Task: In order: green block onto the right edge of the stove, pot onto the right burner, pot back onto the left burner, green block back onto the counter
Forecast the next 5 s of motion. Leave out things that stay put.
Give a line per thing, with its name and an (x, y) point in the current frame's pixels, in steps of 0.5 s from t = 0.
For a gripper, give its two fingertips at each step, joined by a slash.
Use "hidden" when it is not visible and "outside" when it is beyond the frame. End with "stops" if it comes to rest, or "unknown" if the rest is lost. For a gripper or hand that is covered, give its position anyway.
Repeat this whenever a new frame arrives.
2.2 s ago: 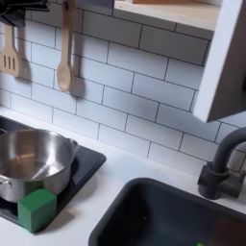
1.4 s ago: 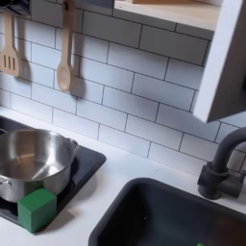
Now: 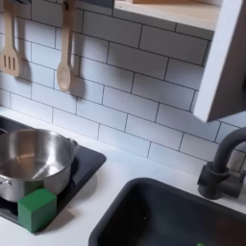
gripper: outside outside outside (33, 6)/(33, 6) (35, 33)/(35, 33) (35, 65)/(35, 65) (32, 101)/(32, 101) (33, 140)/(33, 140) (27, 151)/(29, 152) (14, 146)/(39, 157) (11, 142)/(44, 156)

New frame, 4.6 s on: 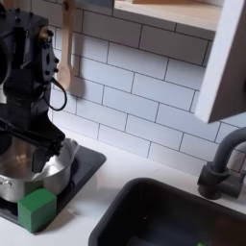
steel pot: (33, 165) (33, 165) (33, 165) (33, 165) (33, 165) (33, 165) (33, 165) (31, 164) (27, 163) (20, 158) (15, 153)
gripper: (12, 146)/(41, 158) (12, 139)/(45, 153) (7, 132)/(40, 143) (6, 135)/(38, 145) (7, 149)/(38, 159) (14, 150)/(45, 161) (15, 160)/(45, 170) (8, 153)/(38, 162) outside/(28, 154) outside/(20, 147) outside/(14, 140)

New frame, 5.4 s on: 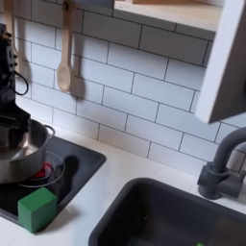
gripper: outside/(15, 138) outside/(18, 137) (3, 129)/(32, 137) (11, 132)/(40, 141) (19, 142)/(49, 154) (22, 153)/(49, 169) (17, 159)/(43, 176) (20, 166)/(46, 184) (28, 173)/(55, 193) (27, 176)/(54, 195) (21, 179)/(48, 197)

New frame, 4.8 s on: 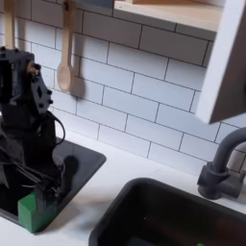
green block: (37, 210) (37, 210) (37, 210) (37, 210) (37, 210) (37, 210) (35, 210) (36, 207) (41, 199) (54, 203) (67, 207)
gripper: (24, 179)/(51, 197) (18, 180)/(45, 198) (15, 185)/(43, 202) (14, 189)/(43, 207) (20, 194)/(49, 212) (25, 194)/(53, 211) (29, 200)/(46, 211) (31, 199)/(45, 207) (36, 191)/(51, 198) (46, 189)/(61, 195) (63, 196)/(78, 203)

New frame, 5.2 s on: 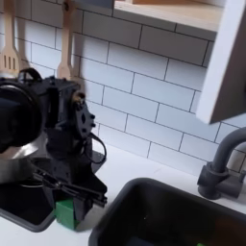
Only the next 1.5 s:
gripper: (67, 199)/(83, 206) (65, 198)/(91, 209) (64, 189)/(95, 201) (63, 171)/(95, 183)

